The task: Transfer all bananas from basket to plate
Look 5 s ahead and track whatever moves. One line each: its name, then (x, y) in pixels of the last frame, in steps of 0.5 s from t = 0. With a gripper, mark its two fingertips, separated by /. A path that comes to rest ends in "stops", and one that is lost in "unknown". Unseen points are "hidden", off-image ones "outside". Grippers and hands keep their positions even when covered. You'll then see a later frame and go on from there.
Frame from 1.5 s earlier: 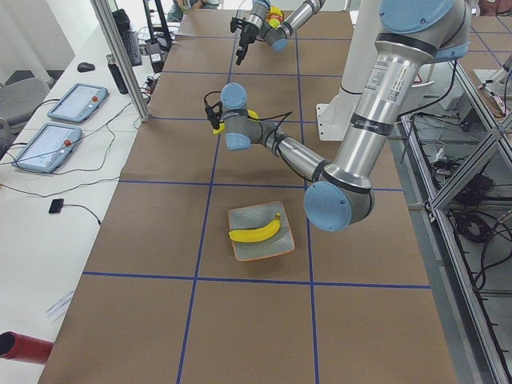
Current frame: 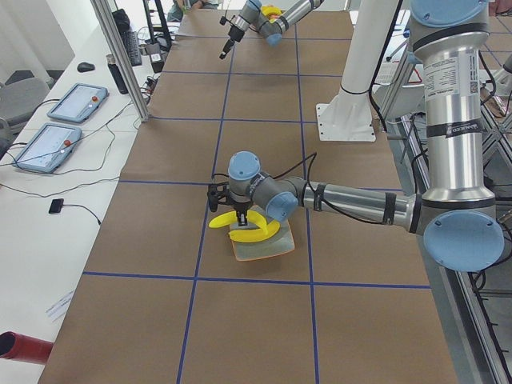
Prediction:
yellow banana: (239, 218) (245, 225) (251, 231) (257, 236) stops
robot's left gripper: (241, 223)/(240, 214) (243, 242)/(242, 232) (252, 246)/(249, 237) (258, 240)/(254, 232) (260, 242)/(257, 235) (261, 243)/(258, 236) (264, 248)/(256, 231) (260, 238)/(253, 220) (252, 211)/(246, 193) (242, 193)/(239, 174) (240, 189)/(236, 170)
robot's right gripper: (221, 58)/(222, 57) (217, 45)/(218, 42) (220, 41)/(221, 38) (222, 41)/(224, 37) (223, 41)/(224, 37) (223, 41)/(224, 37) (223, 39)/(225, 36) (225, 38)/(226, 34) (230, 28)/(231, 24) (241, 13)/(242, 8) (249, 7)/(251, 1)

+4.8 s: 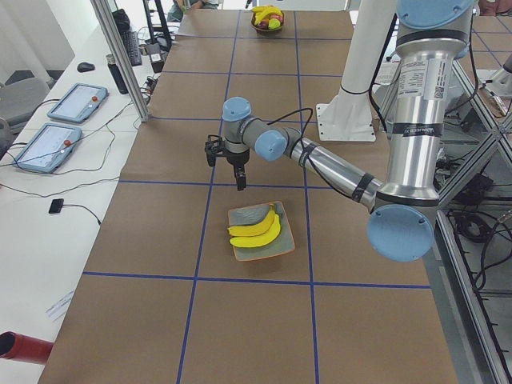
yellow banana: (266, 12) (266, 12) (266, 12) (266, 12) (266, 12) (266, 12) (266, 12) (263, 11) (255, 10) (247, 9) (234, 15)
robot's left gripper: (240, 190)/(237, 171) (240, 189)/(236, 170) (239, 189)/(236, 170) (239, 190)/(236, 171) (239, 189)/(235, 171) (239, 189)/(235, 170) (239, 188)/(235, 169) (239, 186)/(234, 167) (239, 184)/(233, 165) (231, 175)/(226, 157) (218, 158)/(214, 140)
robot's right gripper: (246, 9)/(247, 3) (252, 6)/(255, 0) (261, 11)/(263, 4) (262, 15)/(263, 8) (262, 11)/(261, 3) (268, 14)/(268, 6) (270, 17)/(269, 10) (271, 16)/(270, 12) (269, 12)/(268, 8) (259, 7)/(259, 4) (240, 17)/(241, 15)

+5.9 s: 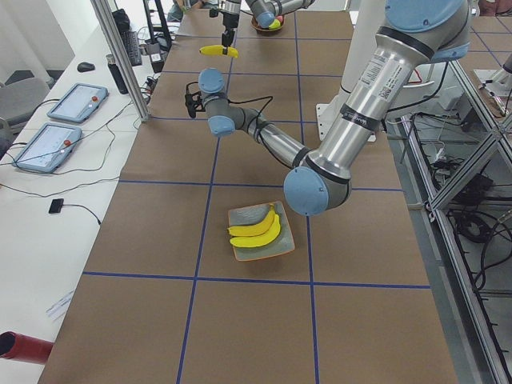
yellow banana: (219, 50) (226, 56) (233, 61) (239, 66) (241, 66) (242, 66) (242, 66) (242, 73) (242, 84) (238, 119) (237, 157)
robot's left gripper: (219, 126)/(215, 106) (225, 106)/(221, 85) (229, 92)/(227, 70) (234, 82)/(232, 60) (236, 78)/(234, 57) (235, 79)/(233, 58) (235, 75)/(233, 62) (235, 74)/(234, 64) (236, 87)/(235, 78) (228, 124)/(225, 115) (229, 168)/(226, 158)
robot's right gripper: (225, 54)/(227, 53) (232, 68)/(234, 68) (240, 69)/(241, 70) (243, 71)/(243, 72) (245, 72)/(246, 73) (246, 71)/(247, 73) (246, 71)/(247, 72) (246, 68)/(247, 70) (242, 56)/(243, 61) (233, 49)/(236, 53) (230, 48)/(233, 51)

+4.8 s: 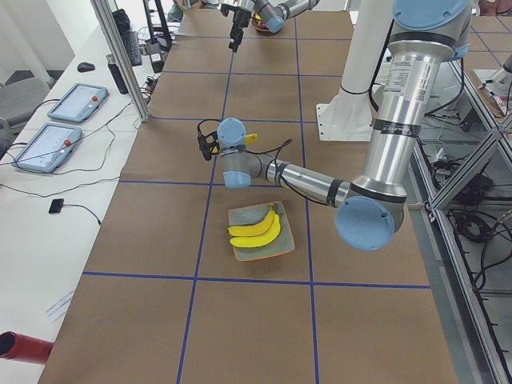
yellow banana: (234, 143) (240, 175) (245, 205) (246, 210) (247, 215) (247, 216) (248, 217) (251, 220) stops
robot's left gripper: (229, 150)/(225, 141) (230, 186)/(226, 177) (239, 210)/(233, 202) (242, 216)/(237, 208) (245, 224)/(240, 215) (243, 220)/(238, 213) (243, 222)/(238, 214) (245, 226)/(235, 208) (245, 213)/(236, 194) (243, 198)/(237, 178) (241, 193)/(237, 173)
robot's right gripper: (231, 48)/(234, 52) (230, 48)/(233, 51) (230, 50)/(233, 52) (229, 50)/(233, 52) (229, 50)/(233, 51) (229, 49)/(233, 51) (229, 49)/(233, 51) (230, 49)/(233, 51) (232, 46)/(235, 48) (236, 32)/(239, 30) (247, 17)/(250, 12)

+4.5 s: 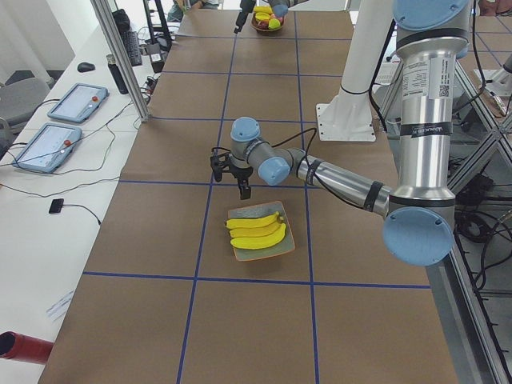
robot's left gripper: (243, 198)/(237, 178) (241, 193)/(236, 173) (240, 189)/(234, 170) (238, 188)/(232, 169) stops
robot's right gripper: (236, 32)/(239, 30) (247, 17)/(250, 12) (256, 9)/(259, 3) (267, 11)/(270, 4) (270, 12)/(273, 5) (269, 12)/(272, 5) stops

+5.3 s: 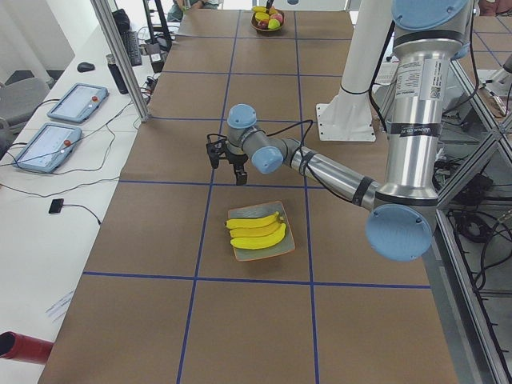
yellow banana: (265, 10) (259, 9) (253, 7) (246, 5) (238, 26) (230, 47) (222, 68) (229, 74) (236, 80) (241, 84) (242, 82)
robot's left gripper: (238, 184)/(232, 164) (238, 184)/(232, 164) (238, 184)/(231, 165) (235, 178)/(228, 158) (225, 166)/(219, 147) (213, 150)/(207, 132) (207, 135)/(199, 116) (210, 119)/(203, 99) (218, 110)/(212, 89) (226, 101)/(221, 80) (236, 94)/(231, 73)
robot's right gripper: (268, 13)/(269, 10) (264, 12)/(266, 8) (261, 10)/(262, 7) (248, 7)/(249, 4) (233, 17)/(234, 16) (220, 40)/(222, 39) (223, 66)/(225, 66) (235, 81)/(236, 82) (241, 83)/(241, 85) (243, 80)/(243, 83) (246, 79)/(246, 82)

